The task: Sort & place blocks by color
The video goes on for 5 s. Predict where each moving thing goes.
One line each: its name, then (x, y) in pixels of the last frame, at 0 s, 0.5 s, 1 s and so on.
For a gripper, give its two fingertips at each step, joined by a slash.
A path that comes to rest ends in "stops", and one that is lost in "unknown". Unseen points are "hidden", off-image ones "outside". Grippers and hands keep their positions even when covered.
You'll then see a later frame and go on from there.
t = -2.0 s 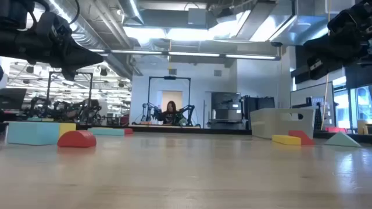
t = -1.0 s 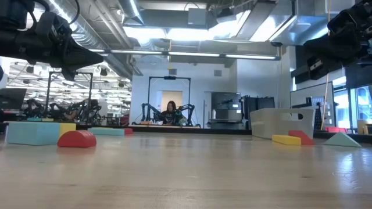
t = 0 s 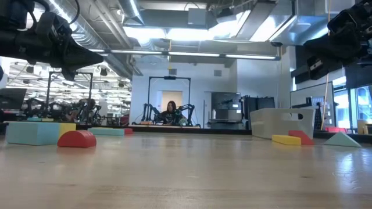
robot's left gripper: (103, 60)/(103, 60) (103, 60)/(103, 60) (103, 60)/(103, 60) (99, 16)/(99, 16) (105, 20)/(105, 15) (94, 76)/(99, 67) (102, 112)/(94, 113) (102, 129)/(92, 130) (98, 126)/(87, 126) (102, 124)/(92, 126) (99, 131)/(89, 132)

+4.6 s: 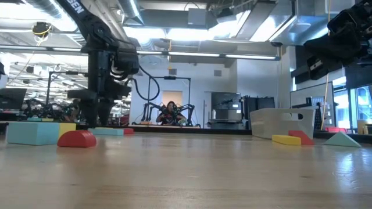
flat teal block: (106, 132) (106, 132) (106, 132) (103, 108) (137, 26) (143, 5) (143, 4) (143, 3) (143, 3) (146, 3) (163, 4)
robot's left gripper: (104, 125)/(94, 127) (98, 132)/(88, 133) (94, 132)/(90, 133) (102, 105)/(100, 106) (136, 34)/(137, 29) (145, 13)/(145, 4) (144, 12)/(144, 3) (144, 12)/(144, 3) (144, 11)/(144, 2) (144, 9)/(143, 0) (166, 10)/(166, 0)
robot's right gripper: (306, 46)/(304, 47) (306, 46)/(304, 47) (306, 46)/(304, 47) (306, 46)/(304, 47) (306, 46)/(304, 47) (306, 46)/(304, 47) (304, 32)/(302, 34) outside outside outside outside/(184, 0)

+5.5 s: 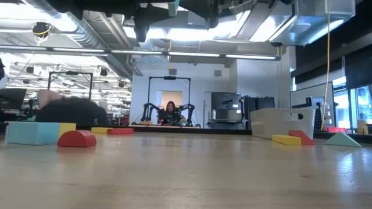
flat teal block: (174, 5) (174, 6) (174, 6) hidden hidden hidden hidden (289, 107) hidden hidden hidden
robot's left gripper: (176, 12)/(175, 1) (176, 13)/(176, 3) (176, 14)/(176, 3) (155, 18)/(154, 2) outside outside outside outside outside outside outside
robot's right gripper: outside/(178, 4) outside/(172, 1) outside outside/(197, 3) outside outside (258, 58)/(264, 60) (273, 112)/(280, 113) (274, 118)/(285, 120) (273, 93)/(282, 97) outside/(248, 1)

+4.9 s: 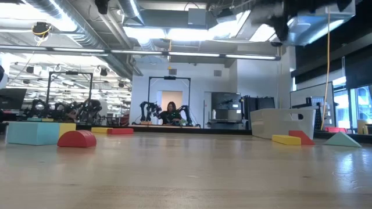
teal triangular block: (342, 140) (342, 140) (342, 140) (342, 140) (342, 140) (342, 140) (341, 138) (304, 96) (245, 29) (236, 3) (244, 25)
robot's right gripper: (250, 3)/(250, 20) outside outside (306, 62)/(316, 77) (331, 112)/(338, 113) (337, 138)/(342, 137) (343, 148)/(349, 146) (308, 106)/(310, 109) (234, 5)/(233, 17) outside/(232, 3) (238, 28)/(241, 35)

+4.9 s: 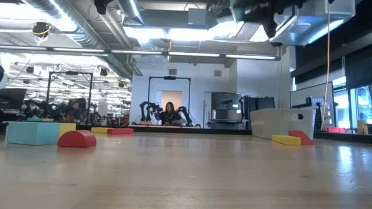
teal triangular block: (237, 10) (273, 84) hidden hidden hidden hidden hidden hidden hidden hidden hidden
robot's left gripper: outside outside outside outside outside outside outside (127, 19)/(123, 4) (53, 92)/(28, 85) (47, 119)/(19, 117) (46, 131)/(16, 132)
robot's right gripper: (233, 12)/(235, 22) (268, 89)/(273, 90) (276, 123)/(283, 122) (275, 124)/(284, 123) (271, 103)/(283, 103) (227, 7)/(231, 28) outside/(225, 6) outside/(225, 6) outside/(226, 8) stops

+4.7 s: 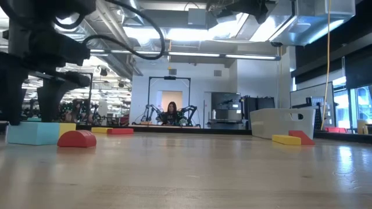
thick teal rectangular block: (34, 134) (37, 133) (51, 118) (104, 43) (144, 6) (156, 3) (165, 3) (177, 2) (190, 1) (209, 1) (228, 2)
robot's left gripper: (47, 125)/(19, 124) (47, 133)/(18, 134) (40, 131)/(23, 132) (93, 54)/(86, 47) (150, 4)/outside (153, 12)/(153, 2) (175, 12)/(175, 1) (188, 8)/outside (188, 6)/outside (164, 9)/outside (145, 7)/outside
robot's right gripper: outside/(226, 9) outside/(226, 9) outside/(226, 10) outside/(227, 13) outside/(228, 14) outside/(227, 14) outside/(189, 6) outside/(181, 2) outside outside/(209, 2) outside/(230, 5)

